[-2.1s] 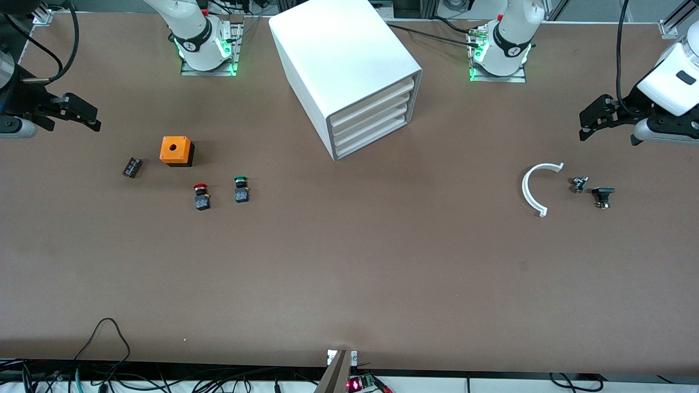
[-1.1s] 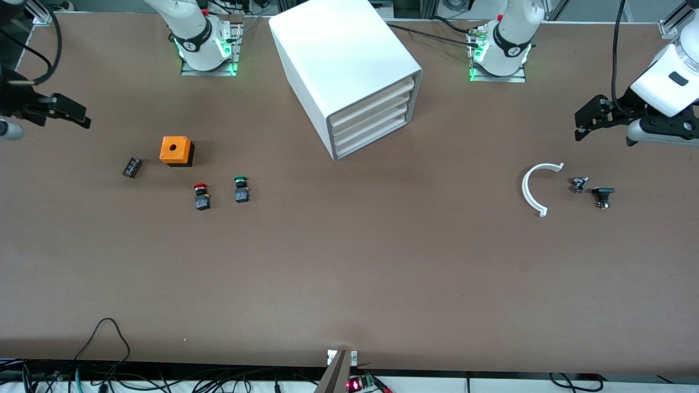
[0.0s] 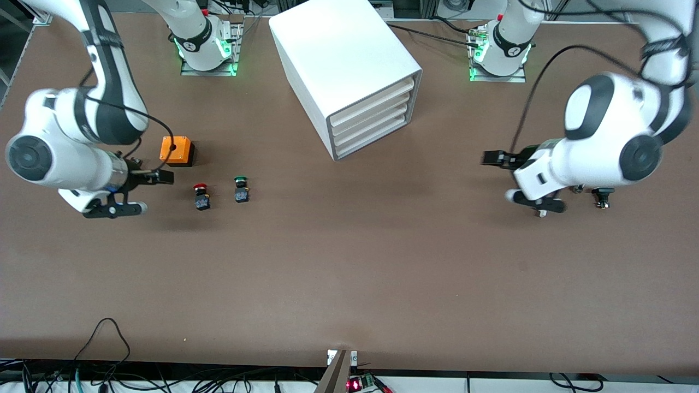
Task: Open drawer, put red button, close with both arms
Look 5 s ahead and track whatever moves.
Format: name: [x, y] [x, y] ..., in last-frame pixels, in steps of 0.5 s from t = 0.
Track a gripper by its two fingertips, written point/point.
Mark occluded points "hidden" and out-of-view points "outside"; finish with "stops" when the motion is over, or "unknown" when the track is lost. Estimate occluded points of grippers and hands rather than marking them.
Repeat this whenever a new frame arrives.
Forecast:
red push button: [202, 196] [202, 196] [202, 196] [202, 196] [202, 196] [202, 196] [202, 197] [202, 202] [206, 211] [234, 209] [302, 182]
white drawer: [356, 86] [356, 86] [356, 86] [359, 90] [369, 106] [378, 122] [386, 134] stops
robot's left gripper: [485, 161]/[516, 168] [415, 138]/[434, 145] [388, 119]/[400, 129] [373, 106]/[383, 114] [374, 110]/[377, 112] [400, 151]/[402, 153] [405, 165]/[415, 171] [448, 191]/[463, 201] [501, 185]/[525, 201] [577, 158]/[615, 172] [593, 154]/[637, 158]
robot's right gripper: [136, 182]/[169, 180] [156, 196]/[187, 192] [172, 195]/[201, 189] [182, 192]/[210, 185] [188, 198]/[215, 190] [192, 198]/[213, 192] [196, 200]/[209, 197] [190, 211]/[203, 206] [184, 215]/[199, 208] [224, 214]/[240, 203] [296, 196]/[307, 181]

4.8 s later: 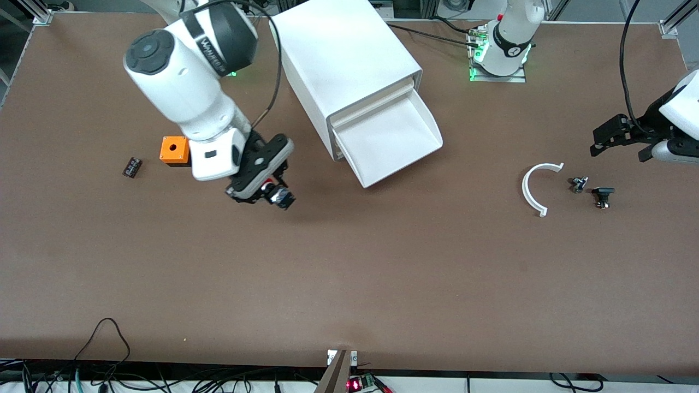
red push button: [278, 194] [340, 162] [371, 138] [376, 136] [379, 134] [379, 135] [379, 136] [379, 136] [379, 136] [379, 136] [374, 130]
robot's left gripper: [593, 153]/[637, 158] [593, 154]/[637, 158] [593, 155]/[637, 158] [593, 155]/[637, 158] [593, 155]/[637, 158] [593, 155]/[637, 158] [593, 155]/[636, 158] [578, 162]/[621, 166] [480, 197]/[515, 196] [409, 197]/[438, 191] [391, 176]/[419, 172]
robot's right gripper: [272, 202]/[284, 188] [332, 175]/[338, 160] [371, 146]/[371, 132] [374, 147]/[370, 134] [378, 142]/[374, 130] [377, 146]/[373, 134] [383, 149]/[378, 128] [374, 160]/[371, 129] [309, 204]/[326, 174] [241, 208]/[281, 200] [155, 189]/[196, 196]

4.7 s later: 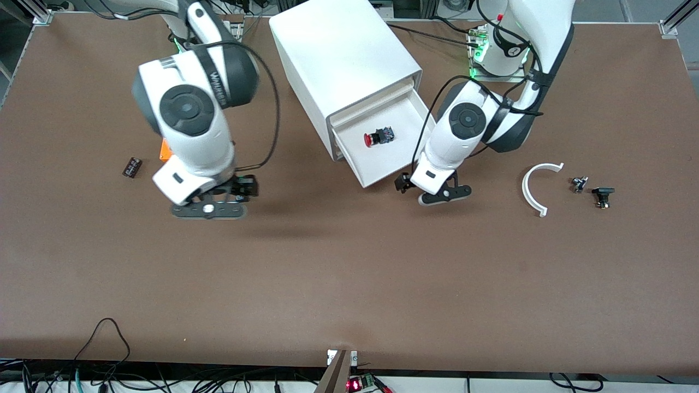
red push button: [379, 136] [370, 126] hidden hidden hidden hidden hidden hidden hidden hidden hidden
white drawer: [386, 134] [375, 119] [359, 92] [356, 86] stops
robot's left gripper: [402, 190]/[431, 184] [383, 166]/[412, 164] [368, 140]/[397, 141] [366, 134]/[394, 137] [369, 139]/[398, 140] [420, 181]/[451, 176] [508, 179]/[547, 179] [586, 161]/[630, 166] [617, 155]/[663, 162] [615, 155]/[661, 162] [612, 152]/[658, 159]
robot's right gripper: [203, 197]/[243, 198] [111, 183]/[153, 195] [65, 162]/[110, 172] [43, 145]/[89, 151] [42, 136]/[86, 142] [42, 134]/[86, 140] [42, 133]/[86, 139] stops

